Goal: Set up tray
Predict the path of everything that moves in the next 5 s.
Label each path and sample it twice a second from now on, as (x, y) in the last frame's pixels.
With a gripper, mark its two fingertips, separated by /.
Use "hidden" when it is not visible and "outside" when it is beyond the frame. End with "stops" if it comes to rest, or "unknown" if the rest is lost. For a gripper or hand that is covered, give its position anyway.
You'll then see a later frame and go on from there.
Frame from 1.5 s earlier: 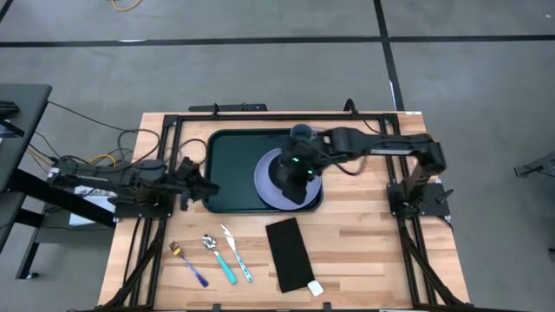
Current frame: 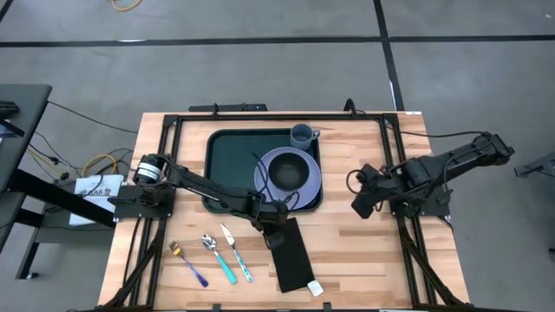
robot's left gripper: (275, 228)/(277, 233) (272, 229)/(275, 234) (274, 224)/(278, 232) (275, 235)/(275, 235) (277, 235)/(277, 235) (264, 225)/(264, 225) (270, 225)/(270, 225) (271, 222)/(276, 230) (266, 221)/(271, 230) (265, 227)/(270, 236) (266, 228)/(268, 231)

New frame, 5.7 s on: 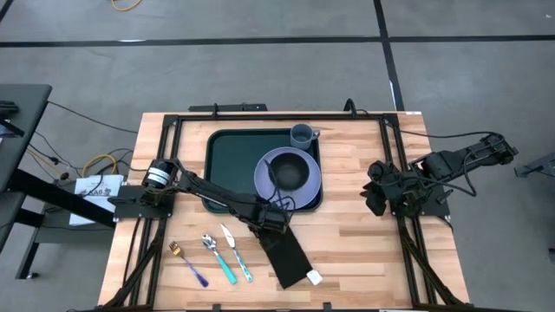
black folded napkin with white tag: (280, 251) (254, 235) (242, 223) (233, 211) (219, 196) (218, 184) (223, 181) (224, 177) (226, 172) stops
robot's left gripper: (263, 229)/(263, 229) (244, 218)/(244, 218) (235, 205)/(235, 205) (226, 194)/(226, 194) (203, 177)/(203, 177) (209, 159)/(209, 159) (218, 156)/(218, 156) (220, 148)/(220, 148) (220, 146)/(221, 148) (218, 138)/(223, 143) (223, 155)/(226, 160)
robot's right gripper: (360, 194)/(363, 189) (361, 194)/(363, 189) (360, 191)/(362, 186) (360, 191)/(363, 186) (355, 191)/(358, 186) (343, 189)/(346, 185) (338, 177)/(342, 174) (338, 173)/(342, 171) (338, 173)/(342, 170) (334, 177)/(336, 172) (337, 206)/(336, 200)

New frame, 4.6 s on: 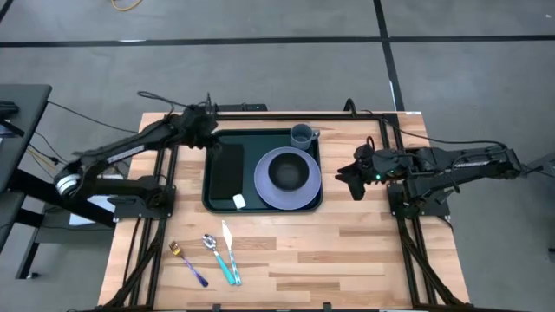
robot's left gripper: (219, 138)/(223, 143) (222, 164)/(225, 169) (216, 220)/(221, 223) (196, 257)/(204, 256) (187, 246)/(195, 247) (175, 249)/(179, 257) (175, 245)/(172, 254) (179, 253)/(175, 262) (189, 256)/(185, 264) stops
robot's right gripper: (335, 177)/(338, 172) (339, 211)/(337, 205) (344, 220)/(342, 214) (346, 220)/(344, 214) (346, 220)/(344, 213) (345, 219)/(343, 213) (340, 214)/(338, 209) (337, 207)/(335, 203) stops

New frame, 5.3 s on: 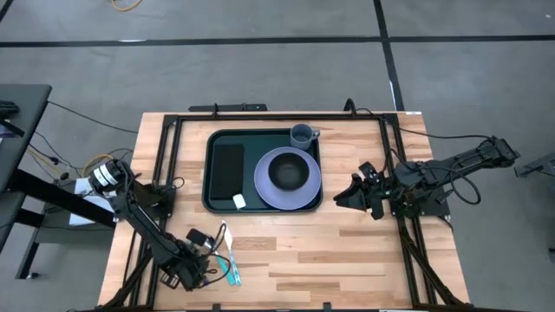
iridescent metal fork: (189, 264) (189, 264) (192, 255) (206, 207) (233, 170) (250, 171) (257, 184) (259, 181) (259, 180) stops
robot's left gripper: (190, 261)/(187, 265) (187, 265)/(187, 265) (186, 259)/(186, 259) (196, 212)/(196, 212) (223, 177)/(223, 177) (234, 173)/(234, 173) (244, 186)/(244, 186) (245, 182)/(245, 182) stops
robot's right gripper: (336, 204)/(334, 200) (336, 204)/(334, 200) (336, 203)/(334, 200) (327, 202)/(327, 201) (294, 194)/(294, 195) (278, 204)/(278, 204) (271, 202)/(271, 202) (270, 200)/(270, 200) (269, 197)/(269, 197) stops

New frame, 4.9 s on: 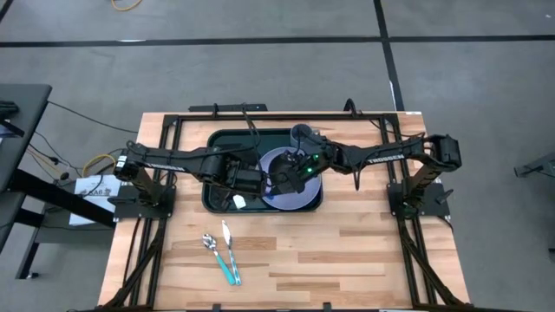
iridescent metal fork: (262, 178) (264, 177) (264, 174) (264, 170) (263, 164) (255, 163) (240, 166) (240, 158) (233, 156) (224, 158) (215, 163)
robot's left gripper: (244, 180)/(244, 180) (248, 180)/(248, 180) (248, 175)/(248, 175) (247, 166)/(246, 169) (242, 160)/(241, 163) (237, 157)/(237, 159) (239, 158)/(239, 158) (235, 155)/(235, 155) (223, 139)/(223, 139) (205, 122)/(205, 122) (190, 114)/(190, 114)
robot's right gripper: (270, 194)/(270, 193) (270, 194)/(270, 194) (270, 194)/(270, 194) (268, 189)/(268, 189) (265, 183)/(265, 183) (258, 182)/(258, 182) (239, 186)/(239, 186) (240, 180)/(240, 180) (240, 177)/(240, 177) (225, 183)/(225, 183) (213, 186)/(213, 186)

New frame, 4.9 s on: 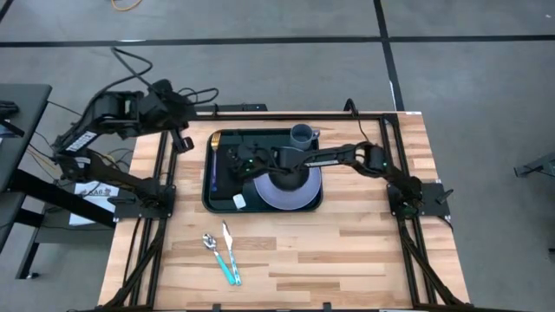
iridescent metal fork: (214, 162) (217, 168) (221, 167) (222, 168) (222, 169) (222, 171) (221, 172) stops
robot's left gripper: (192, 115)/(192, 115) (186, 110)/(186, 110) (186, 109)/(186, 109) (186, 108)/(186, 108) (187, 108)/(187, 108) (187, 108)/(187, 108) (186, 107)/(186, 107) (185, 106)/(185, 106) (185, 106)/(185, 106) (186, 110)/(186, 110) (190, 118)/(190, 118)
robot's right gripper: (214, 185)/(214, 185) (214, 187)/(214, 187) (219, 187)/(219, 187) (219, 187)/(219, 187) (218, 186)/(218, 186) (221, 190)/(221, 190) (218, 190)/(218, 190) (217, 186)/(219, 187) (216, 186)/(219, 186) (193, 176)/(193, 176) (254, 186)/(254, 182)

